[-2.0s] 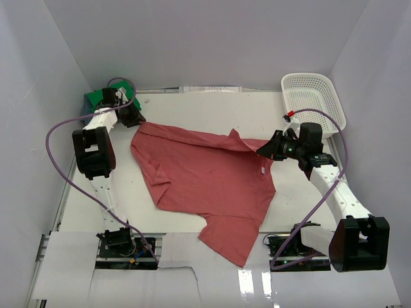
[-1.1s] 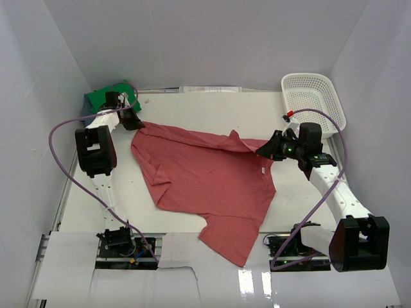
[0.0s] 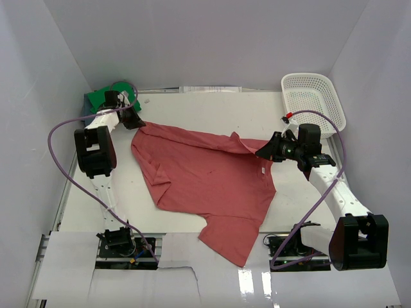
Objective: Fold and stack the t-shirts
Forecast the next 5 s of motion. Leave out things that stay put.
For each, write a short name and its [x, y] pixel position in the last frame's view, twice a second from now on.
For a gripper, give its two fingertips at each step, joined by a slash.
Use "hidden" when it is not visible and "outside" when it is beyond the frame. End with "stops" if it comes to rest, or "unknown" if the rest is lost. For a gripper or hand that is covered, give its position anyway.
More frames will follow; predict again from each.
robot's left gripper: [145, 124]/[145, 124] [141, 121]/[141, 121] [140, 124]/[140, 124] [140, 122]/[140, 122] [138, 120]/[138, 120] [136, 119]/[136, 119] [137, 126]/[138, 126] [136, 134]/[138, 132] [151, 116]/[151, 116] [162, 124]/[162, 124] [165, 131]/[165, 131]
robot's right gripper: [256, 153]/[256, 153] [256, 153]/[256, 153] [257, 154]/[257, 154] [258, 154]/[258, 154] [258, 152]/[258, 152] [259, 152]/[259, 152] [259, 155]/[259, 155] [257, 164]/[266, 167] [258, 160]/[263, 162] [259, 153]/[259, 153] [258, 157]/[258, 157]

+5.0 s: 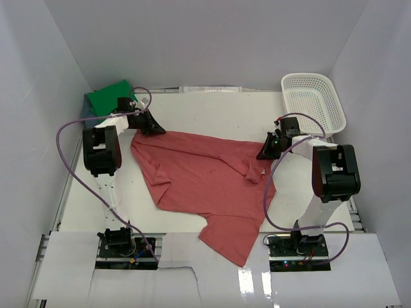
red t-shirt: [209, 184] [211, 180] [214, 170] stops
robot's left gripper: [165, 131]/[165, 131] [166, 133]/[166, 133] [165, 131]/[165, 131] [165, 131]/[165, 131] [195, 109]/[195, 109] [207, 131]/[207, 131] [211, 132]/[211, 132] [212, 133]/[212, 133] [213, 134]/[213, 134] [213, 135]/[213, 135] [230, 143]/[230, 143]
robot's right gripper: [258, 157]/[258, 157] [256, 150]/[256, 150] [253, 136]/[253, 136] [250, 128]/[256, 130] [243, 121]/[249, 123] [231, 130]/[238, 131] [231, 134]/[235, 135] [230, 140]/[230, 140] [220, 148]/[228, 150] [225, 155]/[236, 156] [240, 173]/[252, 177]

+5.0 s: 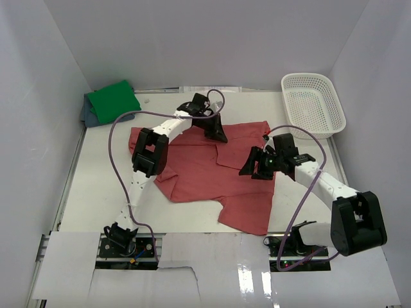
robot's left gripper: [228, 142]/[228, 142] [242, 152]/[242, 152] [238, 163]/[238, 163] [237, 165]/[237, 165] [236, 166]/[236, 166] [237, 167]/[237, 167] [238, 166]/[238, 166] [206, 120]/[206, 120] [180, 131]/[180, 131] [181, 128]/[181, 128] [182, 134]/[182, 134]
robot's right gripper: [240, 173]/[251, 176] [247, 171]/[256, 177] [247, 168]/[255, 174] [246, 162]/[254, 168] [245, 157]/[253, 163] [246, 138]/[253, 144] [253, 152]/[254, 153] [246, 145]/[246, 145] [222, 134]/[222, 134] [204, 131]/[204, 131] [199, 141]/[199, 141]

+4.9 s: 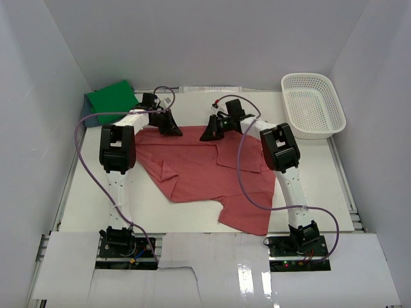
robot's left gripper: [182, 134]/[182, 134] [183, 135]/[183, 135] [183, 137]/[183, 137] [177, 143]/[177, 143] [173, 139]/[173, 139] [175, 131]/[175, 131] [175, 126]/[175, 126] [163, 99]/[166, 98] [158, 146]/[160, 145] [166, 166]/[168, 166] [164, 165]/[166, 164]
robot's right gripper: [200, 140]/[200, 140] [198, 149]/[198, 149] [201, 155]/[201, 155] [204, 142]/[204, 142] [208, 140]/[208, 140] [221, 130]/[221, 130] [224, 128]/[224, 128] [224, 117]/[227, 118] [201, 145]/[211, 143] [191, 150]/[191, 150] [189, 155]/[189, 155]

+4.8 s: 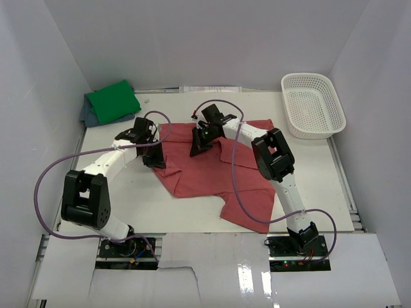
red t-shirt: [217, 166] [217, 166] [217, 166] [217, 166] [217, 166] [215, 166] [211, 167] [207, 170] stops
robot's left gripper: [164, 167]/[166, 167] [165, 167]/[167, 166] [168, 166]/[170, 165] [171, 167]/[171, 167] [164, 165]/[164, 165] [153, 178]/[153, 178] [131, 178]/[131, 178] [128, 199]/[128, 199] [114, 213]/[128, 197] [131, 158]/[131, 158] [138, 130]/[138, 130]
robot's right gripper: [190, 156]/[190, 156] [189, 156]/[189, 156] [189, 156]/[189, 156] [189, 157]/[189, 157] [190, 157]/[190, 157] [189, 158]/[189, 158] [190, 160]/[190, 160] [191, 161]/[191, 161] [192, 162]/[192, 162] [184, 147]/[187, 147] [171, 138]/[179, 138]

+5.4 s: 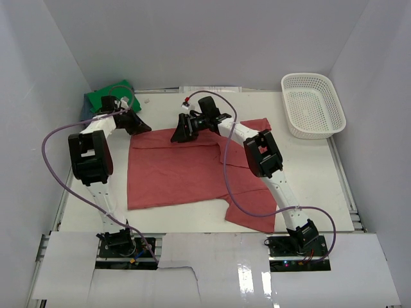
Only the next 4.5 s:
robot's left gripper: [151, 129]/[151, 129] [155, 129]/[155, 129] [158, 137]/[158, 137] [158, 137]/[158, 137] [158, 137]/[158, 137] [159, 137]/[159, 137] [157, 138]/[157, 138] [156, 136]/[156, 136] [156, 132]/[156, 132] [150, 133]/[151, 132]
robot's right gripper: [171, 141]/[177, 142] [170, 141]/[176, 142] [171, 144]/[177, 145] [171, 142]/[177, 144] [174, 146]/[179, 148] [175, 156]/[180, 158] [183, 142]/[188, 144] [194, 136]/[196, 137] [202, 126]/[205, 129] [202, 127]/[204, 129]

